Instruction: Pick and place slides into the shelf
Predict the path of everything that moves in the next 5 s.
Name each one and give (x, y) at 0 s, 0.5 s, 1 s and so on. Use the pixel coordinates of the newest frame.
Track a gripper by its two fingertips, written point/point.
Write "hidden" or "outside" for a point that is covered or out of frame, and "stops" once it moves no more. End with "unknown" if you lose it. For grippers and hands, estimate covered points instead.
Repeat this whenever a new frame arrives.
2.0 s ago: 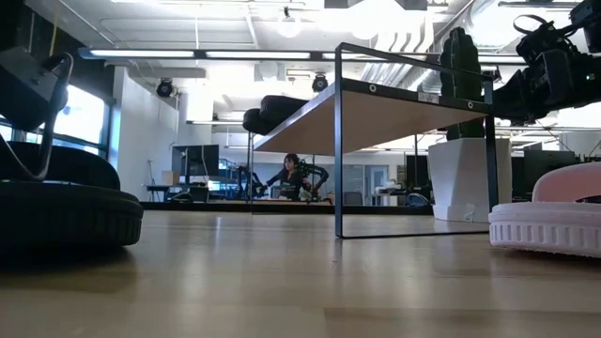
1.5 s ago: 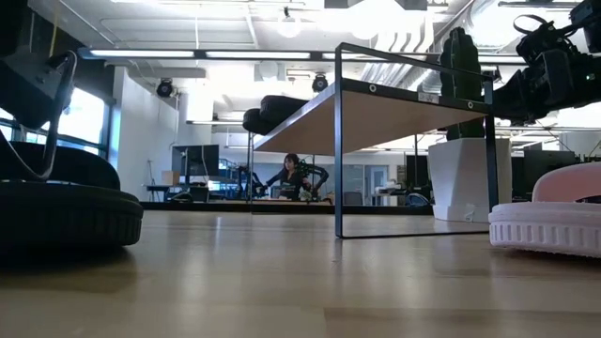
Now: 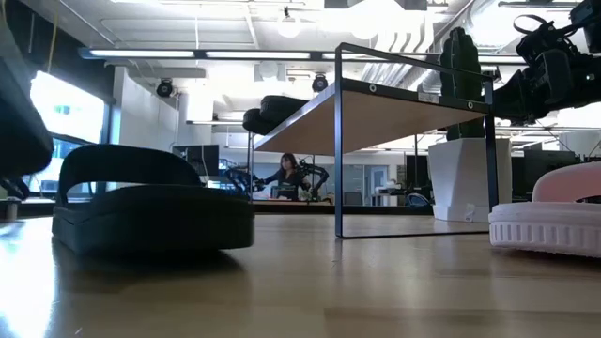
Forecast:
black slide sandal: (8, 117) (66, 9) hidden hidden (126, 35) (142, 104) (147, 152) (177, 164) (207, 175) (224, 187) (220, 190)
robot's left gripper: outside outside outside outside (164, 21)/(164, 21) (176, 90)/(176, 90) (180, 146)/(180, 146) (210, 153)/(210, 153) (224, 159)/(224, 159) (236, 169)/(236, 169) (234, 166)/(230, 170)

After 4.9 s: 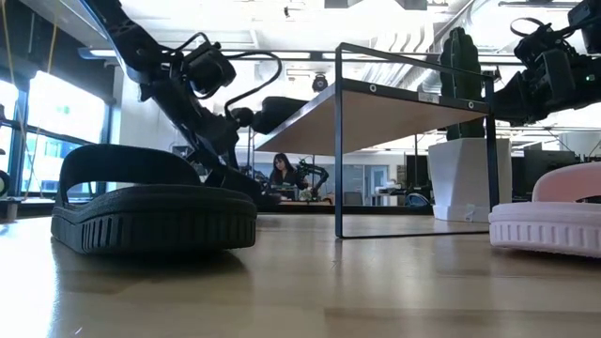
black slide sandal: (221, 190) (219, 192) (221, 199) (221, 199) (221, 199) (221, 199) (221, 199) (223, 199) (239, 199) (262, 200) (280, 201)
robot's left gripper: (234, 167)/(231, 170) (235, 163)/(225, 172) (227, 165)/(213, 174) (217, 158)/(204, 167) (191, 93)/(188, 107) (199, 86)/(201, 86) (127, 130)/(127, 130) (112, 176)/(112, 176) (149, 194)/(149, 194) (183, 189)/(183, 189) (205, 197)/(205, 197)

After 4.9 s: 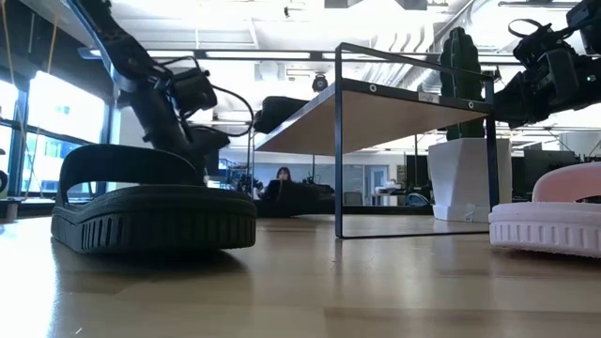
black slide sandal: (277, 201) (293, 202) stops
robot's left gripper: (200, 194)/(200, 194) (221, 189)/(221, 189) (231, 186)/(231, 186) (233, 167)/(233, 167) (213, 88)/(213, 88) outside outside (168, 58)/(168, 58) (115, 76)/(108, 74) (137, 104)/(118, 107) (130, 138)/(115, 154)

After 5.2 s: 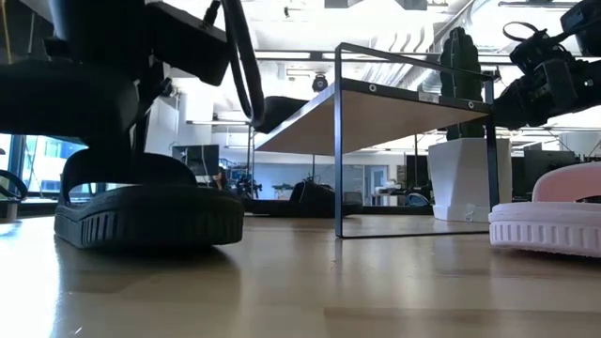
black slide sandal: (148, 200) (174, 114) (178, 36) hidden (141, 11) (128, 88) (158, 165) (193, 201) (200, 191) (209, 197) (213, 200)
robot's left gripper: (132, 136)/(124, 147) (142, 119)/(141, 120) outside outside outside (155, 58)/(155, 59) (193, 136)/(193, 136) (216, 168)/(216, 168) (234, 154)/(234, 154) (236, 168)/(236, 168) (238, 166)/(236, 168)

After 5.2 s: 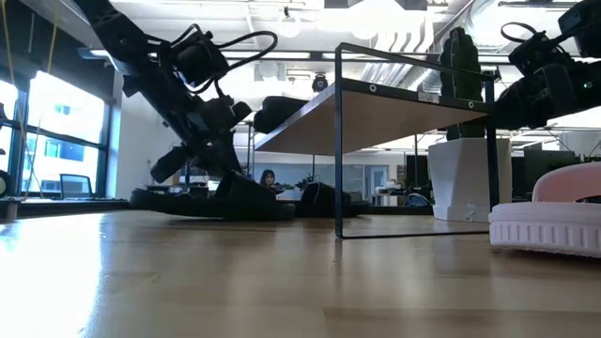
black slide sandal: (214, 200) (215, 202) (215, 202) (215, 202) (215, 202) (215, 202) (232, 202) (263, 202) (289, 202) (301, 202) (313, 203)
robot's left gripper: (237, 166)/(234, 169) (232, 168)/(226, 174) (229, 155)/(219, 166) (197, 116)/(192, 123) (118, 122)/(118, 122) (103, 185)/(103, 185) (144, 191)/(145, 191) (171, 200)/(171, 200) (209, 201)/(209, 201) (224, 202)/(224, 202) (235, 193)/(235, 193)

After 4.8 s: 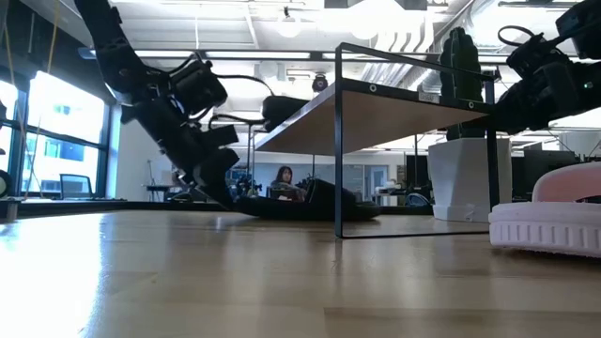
black slide sandal: (310, 203) (318, 203) (326, 203) (332, 203) stops
robot's left gripper: (229, 196)/(229, 196) (248, 192)/(248, 192) (252, 201)/(252, 201) (248, 204)/(248, 204) (244, 197)/(244, 197) (238, 166)/(238, 166) (243, 112)/(243, 112) (267, 76)/(267, 76) (308, 72)/(308, 72) (312, 96)/(312, 96) (319, 85)/(315, 94)
robot's right gripper: (462, 127)/(462, 127) (462, 127)/(462, 127) (462, 127)/(462, 127) (462, 127)/(462, 127) (462, 127)/(462, 127) (462, 125)/(462, 125) (454, 86)/(454, 86) (419, 92)/(419, 92) (415, 109)/(415, 109) (429, 98)/(429, 98) (438, 84)/(438, 84)

